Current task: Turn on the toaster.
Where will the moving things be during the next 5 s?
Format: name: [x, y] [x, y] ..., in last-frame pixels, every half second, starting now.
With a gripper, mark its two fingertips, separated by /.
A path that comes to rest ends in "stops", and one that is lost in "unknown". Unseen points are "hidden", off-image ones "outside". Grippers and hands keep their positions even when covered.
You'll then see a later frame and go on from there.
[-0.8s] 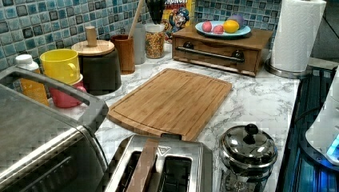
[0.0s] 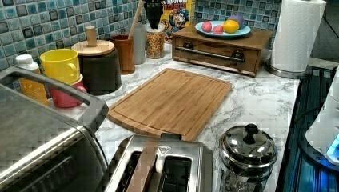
brown bread slice: [144, 169] [144, 169] [144, 169] [144, 169] [144, 169] [144, 169] [144, 169] [144, 169] [143, 172] [142, 177] [139, 182]
black robot gripper: [154, 29]/[155, 27] [159, 39]/[160, 37] [160, 65]/[161, 63] [170, 93]/[171, 91] [171, 107]/[172, 105] [170, 113]/[171, 111] [170, 121]/[171, 118] [170, 129]/[171, 126] [172, 138]/[173, 135] [172, 148]/[173, 145] [166, 157]/[168, 154]

